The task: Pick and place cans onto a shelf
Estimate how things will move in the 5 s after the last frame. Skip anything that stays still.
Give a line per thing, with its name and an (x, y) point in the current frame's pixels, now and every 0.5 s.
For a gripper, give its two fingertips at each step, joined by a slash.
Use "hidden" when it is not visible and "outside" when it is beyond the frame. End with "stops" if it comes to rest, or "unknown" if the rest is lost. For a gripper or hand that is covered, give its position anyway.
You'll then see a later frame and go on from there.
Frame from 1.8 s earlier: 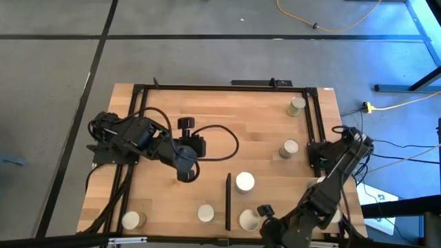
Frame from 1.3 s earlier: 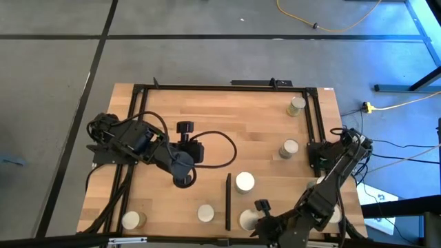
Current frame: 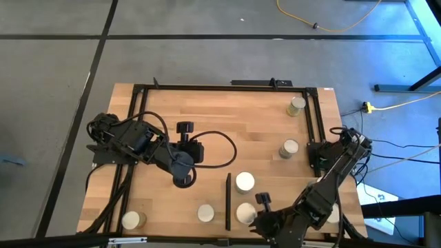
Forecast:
white-lidded can: (206, 213) (206, 213) (206, 213) (206, 213) (206, 213) (206, 213) (206, 213) (205, 211) (205, 197) (210, 157) (220, 142)
robot's left gripper: (203, 154)/(203, 154) (190, 184)/(190, 184) (189, 200)/(188, 203) (201, 205)/(202, 208) (201, 203)/(201, 207) (206, 200)/(207, 203) (205, 203)/(206, 206) (205, 206)/(205, 206) (204, 191)/(204, 191) (209, 146)/(209, 146) (221, 129)/(221, 129)
robot's right gripper: (251, 230)/(250, 226) (257, 235)/(255, 231) (262, 218)/(261, 214) (260, 206)/(259, 202) (259, 201)/(259, 198) stops

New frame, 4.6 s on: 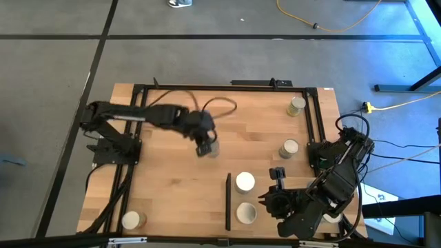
white-lidded can: (212, 149) (222, 140) (224, 143) stops
robot's left gripper: (210, 139)/(210, 139) (222, 129)/(222, 129) (224, 134)/(224, 134) (227, 132)/(228, 134) (231, 129)/(231, 131) (219, 150)/(219, 152) (200, 142)/(200, 145) (185, 121)/(185, 124) (181, 111)/(181, 114) stops
robot's right gripper: (260, 201)/(259, 197) (260, 201)/(259, 197) (260, 201)/(259, 197) (260, 201)/(259, 197) (264, 192)/(263, 188) (264, 157)/(263, 154) (257, 132)/(256, 129) (251, 129)/(250, 126) (238, 129)/(238, 125) (230, 130)/(231, 127) (229, 136)/(230, 134)

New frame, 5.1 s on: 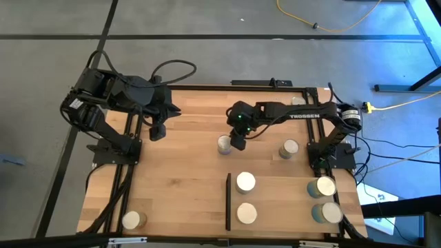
white-lidded can: (225, 145) (225, 145) (225, 145) (225, 145) (231, 140) (238, 134) (245, 128) (257, 138) (270, 152) (293, 191) (303, 214)
robot's right gripper: (230, 137)/(230, 134) (229, 138)/(230, 135) (228, 138)/(229, 136) (228, 136)/(228, 136) (227, 131)/(227, 131) (234, 123)/(234, 123) (248, 116)/(248, 116) (253, 129)/(253, 129) (275, 142)/(275, 142) (293, 181)/(293, 181) (301, 205)/(301, 205)

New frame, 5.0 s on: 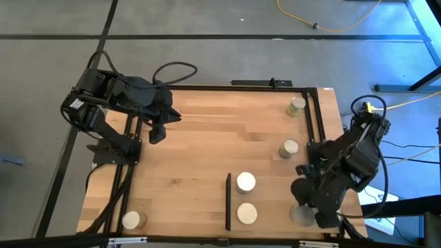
robot's left gripper: (181, 117)/(181, 120) (189, 121)/(189, 124) (190, 125)/(191, 127) stops
robot's right gripper: (301, 205)/(301, 205) (301, 206)/(301, 206) (300, 207)/(300, 206) (301, 207)/(301, 207) (299, 207)/(299, 205) (295, 200)/(295, 199) (288, 219)/(288, 219) (286, 221)/(286, 220) (288, 217)/(288, 217) (290, 213)/(290, 213) (287, 189)/(287, 189)

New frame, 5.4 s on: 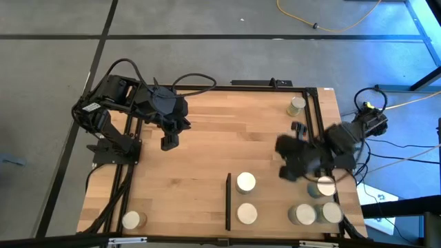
white-lidded can: hidden (289, 149) (289, 149) (289, 149) (289, 149) (289, 149) (285, 148) (285, 134) (284, 142) (288, 157) (300, 184)
robot's right gripper: (276, 151)/(276, 151) (285, 125)/(285, 125) (291, 135)/(292, 132) (292, 141)/(295, 136) (291, 142)/(294, 138) (291, 141)/(294, 137) (291, 139)/(291, 138) (287, 130)/(287, 130) (290, 126)/(290, 126) (294, 152)/(294, 152) (306, 174)/(306, 174)

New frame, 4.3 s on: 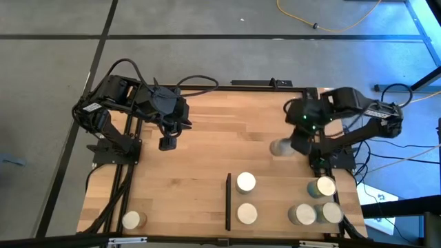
white-lidded can: (283, 147) (296, 173) (300, 185) (299, 186) stops
robot's left gripper: (192, 125)/(191, 128) (197, 124)/(197, 127) (198, 124)/(197, 127) (198, 124)/(198, 127) (198, 124)/(198, 127) (196, 124)/(196, 127) (187, 142)/(187, 145) (165, 184)/(167, 185) (149, 213)/(150, 215) (136, 224)/(138, 225) (138, 224)/(140, 225)
robot's right gripper: (290, 139)/(290, 139) (302, 167)/(302, 167) (306, 179)/(306, 179) (303, 178)/(303, 177) (303, 178)/(303, 177) (302, 177)/(302, 176) (295, 166)/(295, 165) (293, 158)/(293, 156) (291, 159)/(291, 157) (282, 156)/(282, 154) (280, 154)/(280, 152)

